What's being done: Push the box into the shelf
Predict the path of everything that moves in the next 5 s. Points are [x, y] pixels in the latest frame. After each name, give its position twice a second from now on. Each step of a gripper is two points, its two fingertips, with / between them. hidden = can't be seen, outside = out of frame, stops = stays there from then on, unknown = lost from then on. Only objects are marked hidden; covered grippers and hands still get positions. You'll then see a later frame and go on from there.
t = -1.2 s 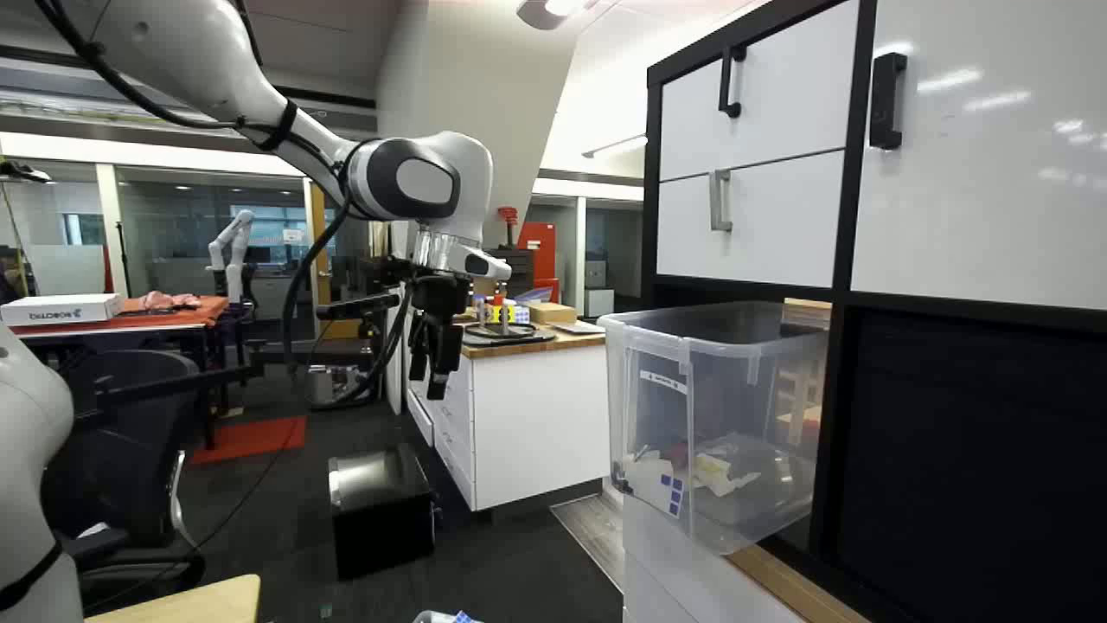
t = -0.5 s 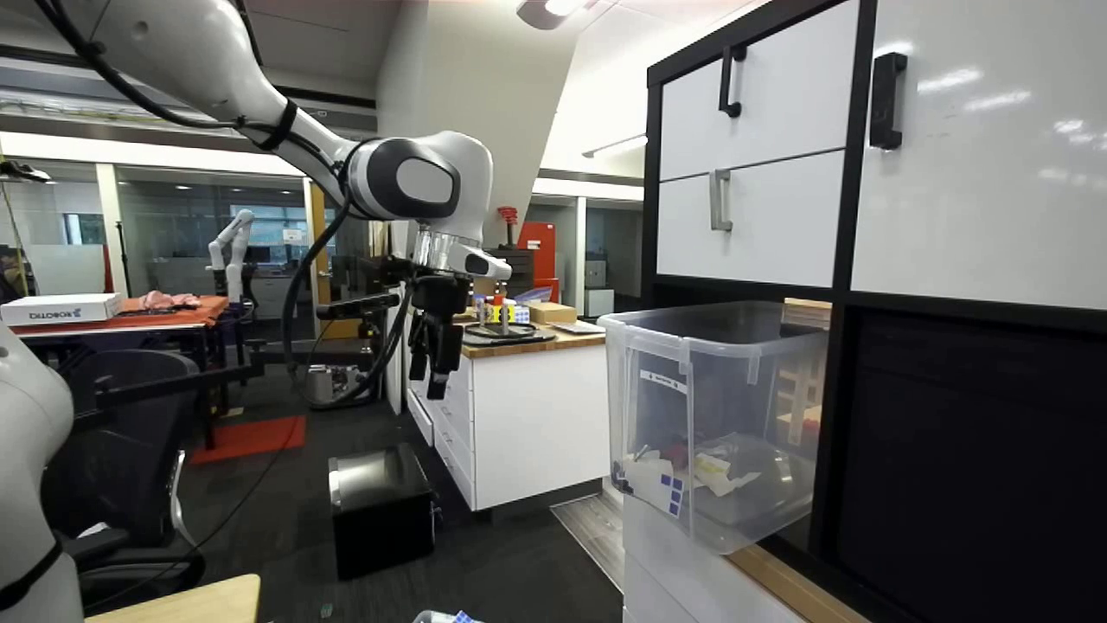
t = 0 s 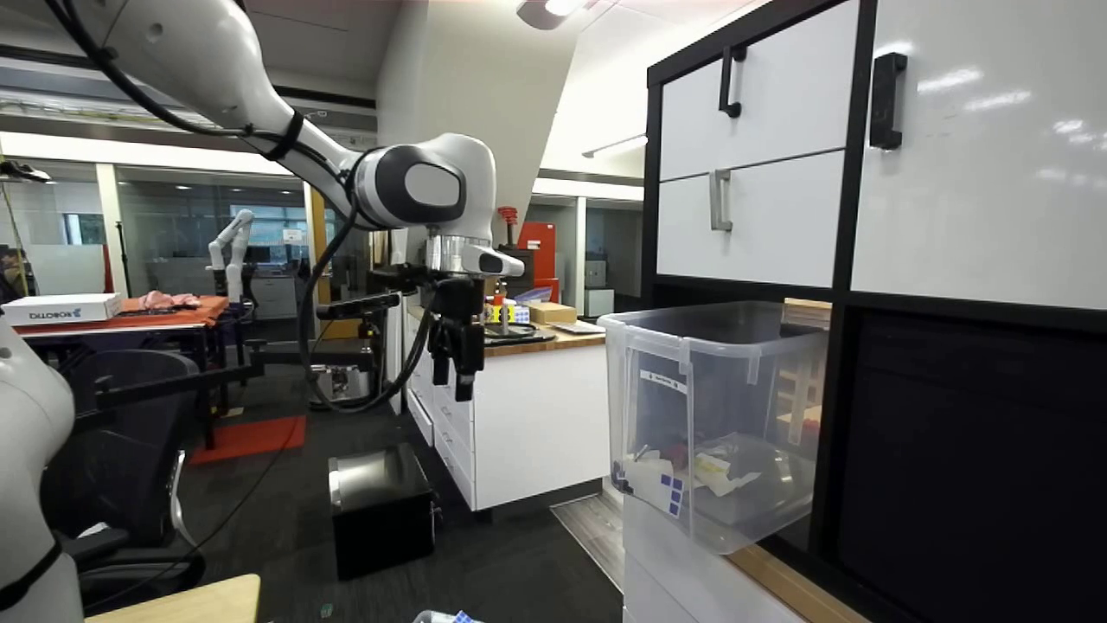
clear plastic box: [714, 419] [714, 419] [714, 419] [715, 419] [721, 416] [728, 414] [735, 412] [747, 411] [755, 410] stops
gripper: [464, 399]/[443, 385] [521, 405]/[495, 392] [573, 409]/[544, 393] [611, 403]/[578, 390] [637, 402]/[603, 389] [646, 397]/[611, 386] [659, 391]/[623, 380] [676, 389]/[640, 380] [692, 389]/[655, 380] [698, 389]/[661, 381] [676, 394]/[640, 384]

